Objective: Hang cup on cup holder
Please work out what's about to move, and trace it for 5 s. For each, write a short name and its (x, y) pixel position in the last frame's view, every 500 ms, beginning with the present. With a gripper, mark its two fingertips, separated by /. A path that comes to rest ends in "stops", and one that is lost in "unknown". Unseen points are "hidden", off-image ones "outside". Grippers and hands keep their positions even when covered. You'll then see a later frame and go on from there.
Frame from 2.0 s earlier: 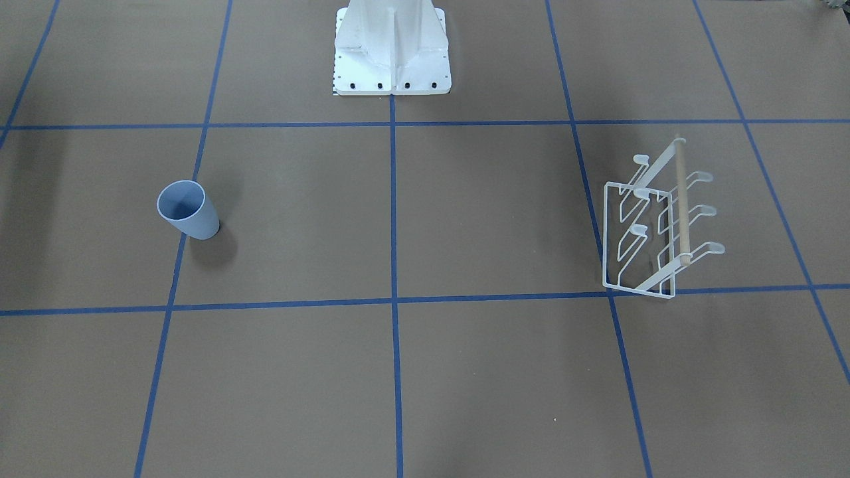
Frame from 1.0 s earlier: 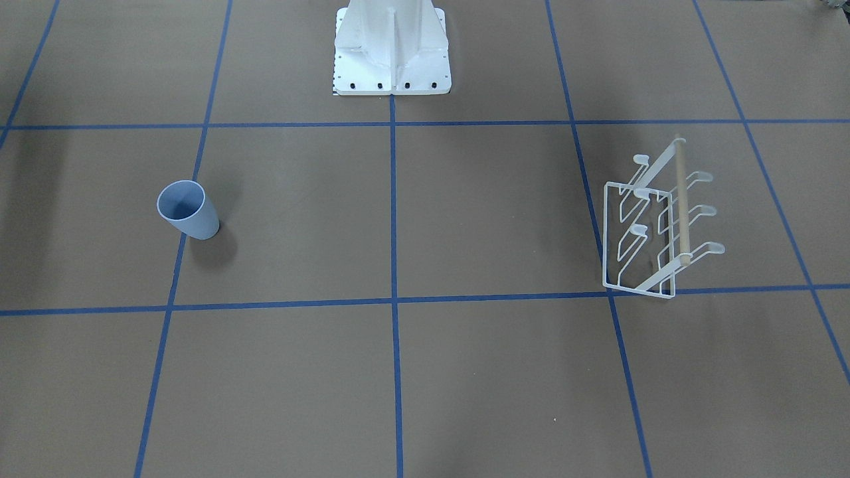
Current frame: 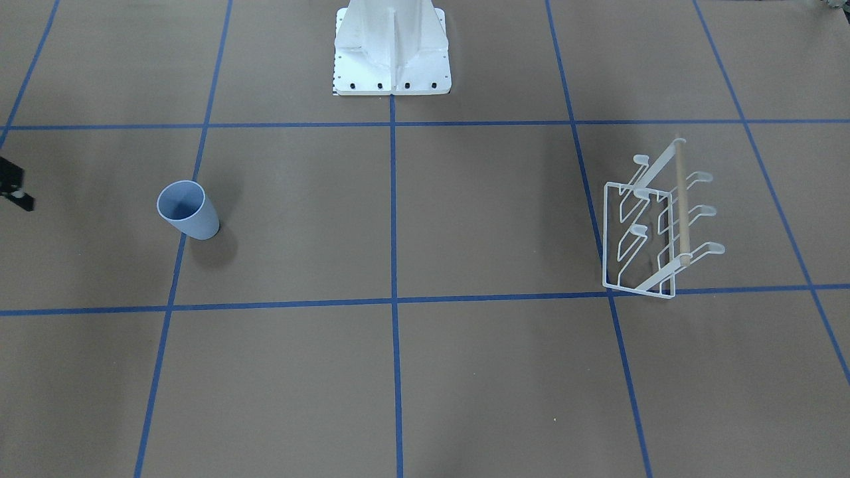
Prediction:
light blue cup: (189, 210) (189, 210) (189, 210) (189, 210) (194, 206) (201, 201) (208, 195) (263, 188) (281, 160) (295, 129) (309, 98)
robot's left gripper: outside outside outside outside outside outside outside outside/(812, 175) (784, 199)/(746, 188) (721, 183)/(692, 166) (640, 149)/(619, 123)
robot's right gripper: outside (143, 208)/(92, 225) (164, 210)/(116, 226) (177, 207)/(131, 222) (183, 205)/(139, 220) (175, 213)/(163, 217) (186, 202)/(184, 203) (230, 195)/(228, 197) (263, 176)/(261, 178) (277, 143)/(275, 145) (285, 108)/(284, 110)

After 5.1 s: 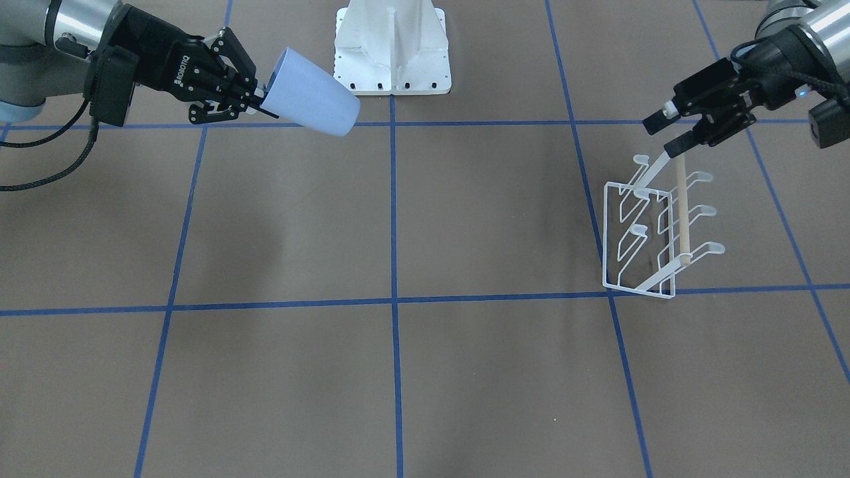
light blue cup: (311, 94) (317, 55) (324, 19) (334, 9) (343, 0) (348, 0) hidden hidden hidden hidden (340, 0)
robot's left gripper: (627, 145)/(607, 118) (540, 112)/(530, 74) (467, 54)/(469, 5) (411, 22)/outside (390, 4)/outside outside outside outside stops
robot's right gripper: (285, 104)/(284, 106) (292, 73)/(291, 76) (305, 32)/(305, 36) (316, 4)/(317, 7) outside/(319, 3) (321, 2)/(321, 5) outside/(324, 1) outside outside outside/(329, 3) outside/(324, 25)

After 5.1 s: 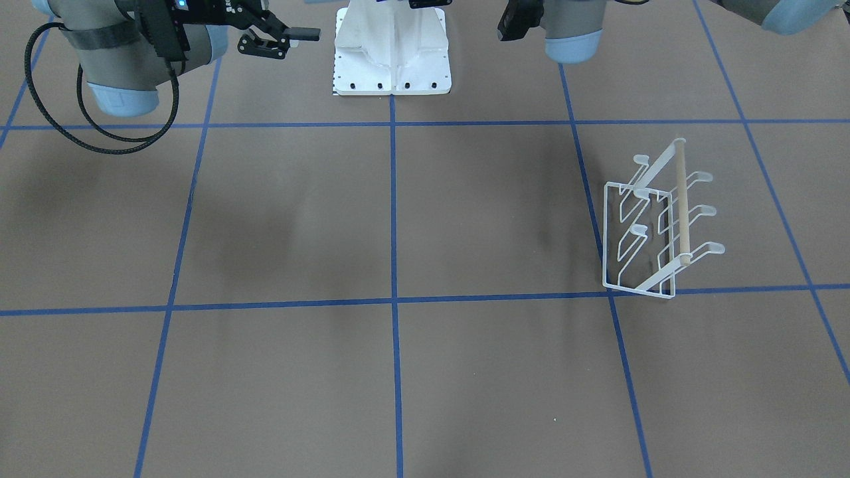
light blue cup: (340, 0) (355, 4) (410, 40) (489, 94) (568, 149) (605, 167) (636, 182) (662, 196) (655, 211) (649, 223) (643, 228)
robot's left gripper: outside outside (429, 62)/(414, 28) (517, 129)/(490, 104) (610, 149)/(571, 131) (691, 154)/(643, 143) (693, 174)/(645, 167) (687, 198)/(641, 191) (677, 216)/(633, 209) (677, 221)/(633, 215) (669, 225)/(626, 219)
robot's right gripper: outside/(322, 28) outside/(289, 58) (196, 75)/(191, 136) (101, 195)/(73, 242) outside outside outside outside outside stops

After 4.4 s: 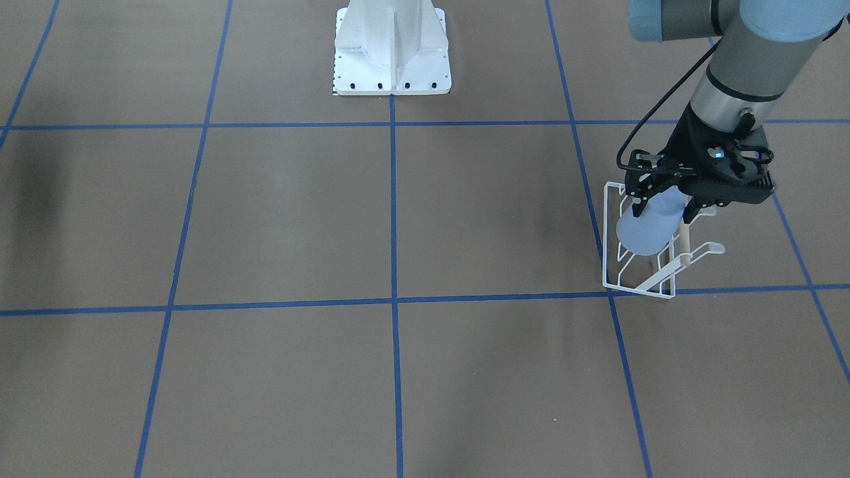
light blue cup: (651, 222) (645, 227) (638, 232) (624, 243) stops
robot's left gripper: (677, 220)/(633, 213) (672, 224)/(629, 217) (665, 228)/(624, 222) (683, 228)/(624, 220) (739, 229)/(675, 224) outside/(798, 198) outside outside outside outside outside

